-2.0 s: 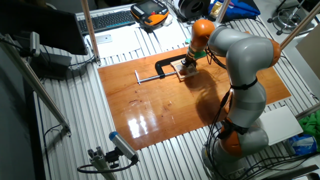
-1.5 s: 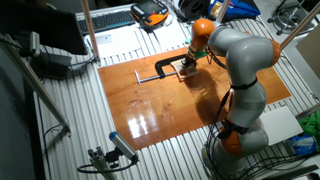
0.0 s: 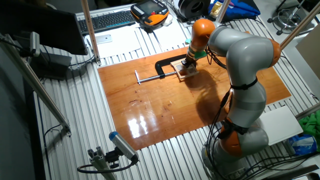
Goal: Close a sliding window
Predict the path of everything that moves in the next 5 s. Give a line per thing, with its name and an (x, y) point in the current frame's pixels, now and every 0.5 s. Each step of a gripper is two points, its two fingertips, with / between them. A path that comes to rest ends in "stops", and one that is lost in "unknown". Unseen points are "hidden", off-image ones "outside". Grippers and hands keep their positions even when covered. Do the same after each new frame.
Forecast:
gripper: (186, 67)/(186, 67) (186, 67)/(186, 67) (186, 66)/(186, 66) (186, 65)/(186, 65) (183, 65)/(183, 65) (183, 65)/(183, 65) (181, 65)/(181, 65) stops

